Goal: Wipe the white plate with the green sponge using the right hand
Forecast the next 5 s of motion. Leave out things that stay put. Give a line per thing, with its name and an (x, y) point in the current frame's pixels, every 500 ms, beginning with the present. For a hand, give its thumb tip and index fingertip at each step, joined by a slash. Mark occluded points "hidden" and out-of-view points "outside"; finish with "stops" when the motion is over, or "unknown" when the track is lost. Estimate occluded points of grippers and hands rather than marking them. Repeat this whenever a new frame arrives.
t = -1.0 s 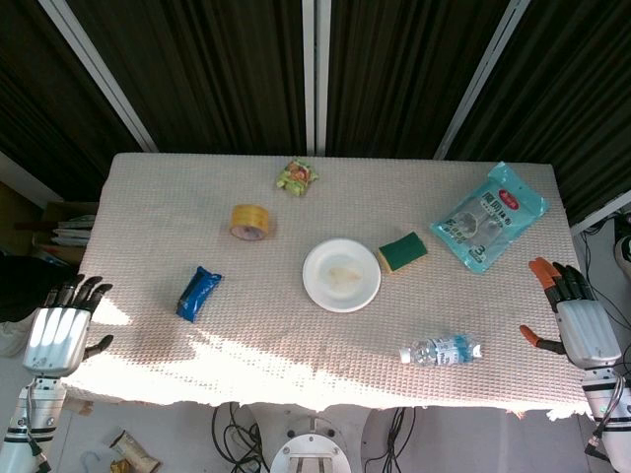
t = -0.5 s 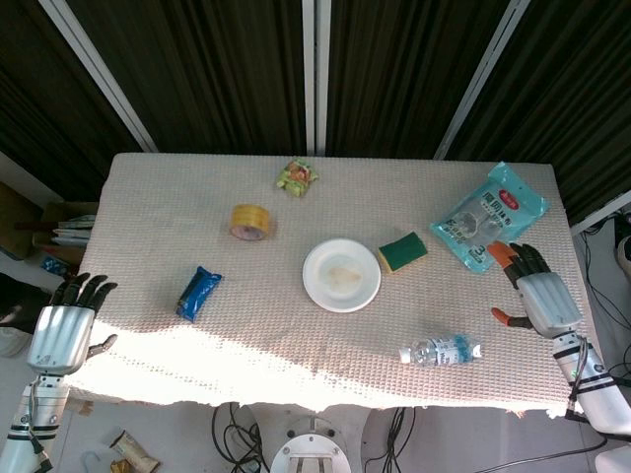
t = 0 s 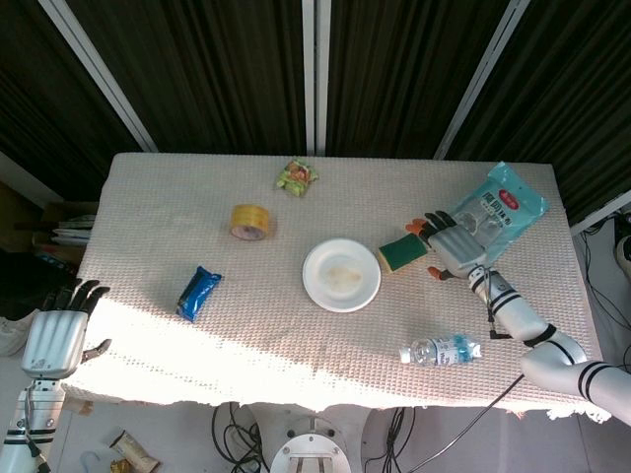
green and yellow sponge: (402, 252) (402, 252) (401, 254) (385, 256) (340, 271) (352, 255) (351, 259) (342, 260) (343, 256) (352, 263) (354, 262)
white plate: (341, 275) (341, 275) (341, 275) (341, 275) (341, 275) (351, 265) (345, 268) (337, 272) stops
right robot hand: (429, 269)/(407, 228) (415, 267)/(399, 237) (410, 260)/(398, 241) (395, 256)/(381, 241) (349, 271)/(331, 257) (361, 255)/(344, 242) (360, 259)/(343, 247) (351, 261)/(334, 249) (351, 257)/(333, 245) (357, 263)/(340, 256) (359, 262)/(340, 256)

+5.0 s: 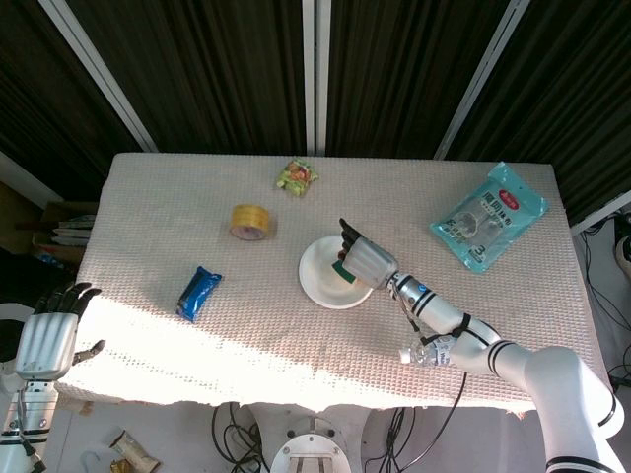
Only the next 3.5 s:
green and yellow sponge: (354, 262) (354, 257) (353, 256) (339, 260) (334, 258) (338, 254) (383, 256) (397, 258)
right robot hand: (359, 262)/(340, 256) (357, 258)/(339, 252) (356, 259)/(337, 256) (343, 262)/(322, 258) (340, 260)/(318, 255) (343, 256)/(323, 251) (389, 258)/(371, 249) (405, 265)/(381, 234)

